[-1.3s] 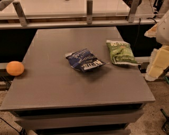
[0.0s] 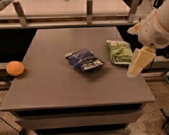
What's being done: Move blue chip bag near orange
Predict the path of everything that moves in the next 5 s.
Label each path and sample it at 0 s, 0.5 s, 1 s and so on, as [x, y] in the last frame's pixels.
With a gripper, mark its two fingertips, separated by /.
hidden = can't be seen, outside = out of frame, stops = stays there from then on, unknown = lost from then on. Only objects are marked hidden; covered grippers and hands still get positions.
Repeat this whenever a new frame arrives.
blue chip bag: [84, 60] [84, 60] [84, 60] [84, 61] [82, 61] [81, 61] [83, 61] [79, 60] [72, 58] [63, 56] [54, 58]
robot gripper: [128, 31]/[129, 76] [111, 38]/[116, 81] [95, 45]/[103, 85] [90, 50]/[96, 83] [88, 59]/[90, 76] [89, 62]/[89, 71] [92, 62]/[91, 70] [87, 59]/[87, 67] [81, 53]/[80, 61] [72, 50]/[72, 58] [62, 52]/[63, 60]

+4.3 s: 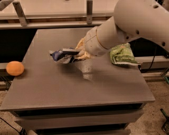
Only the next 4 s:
blue chip bag: [66, 56] [57, 57] [51, 59] [47, 61] [44, 62] [41, 63] [39, 64] [41, 65] [46, 69]
robot gripper: [75, 49]/[75, 58] [66, 51]/[66, 59] [59, 54]/[60, 61] [55, 56]/[56, 63] [52, 58]/[53, 65] [48, 60]/[49, 67] [47, 60]/[48, 67] [45, 55]/[50, 72] [42, 40]/[56, 85]

